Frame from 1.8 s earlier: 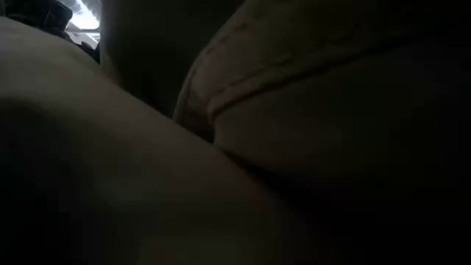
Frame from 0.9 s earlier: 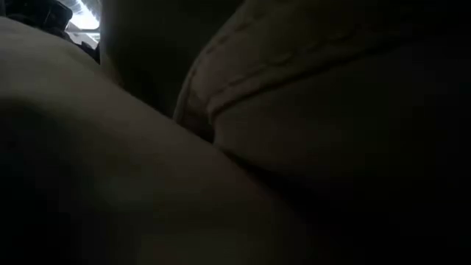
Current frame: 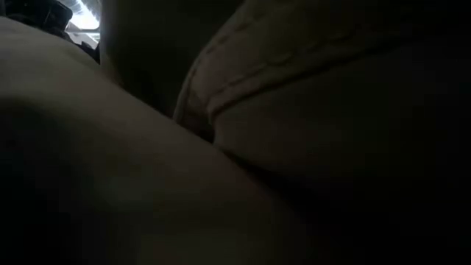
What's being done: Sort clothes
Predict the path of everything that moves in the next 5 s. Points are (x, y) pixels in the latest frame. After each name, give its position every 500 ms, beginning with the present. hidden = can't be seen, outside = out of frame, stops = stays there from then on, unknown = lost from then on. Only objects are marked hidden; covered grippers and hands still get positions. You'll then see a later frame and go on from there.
khaki garment: (235, 136) (235, 136) (235, 136) (235, 136) (235, 136) (235, 136) (235, 136) (235, 136) (241, 139) (246, 141) (246, 141)

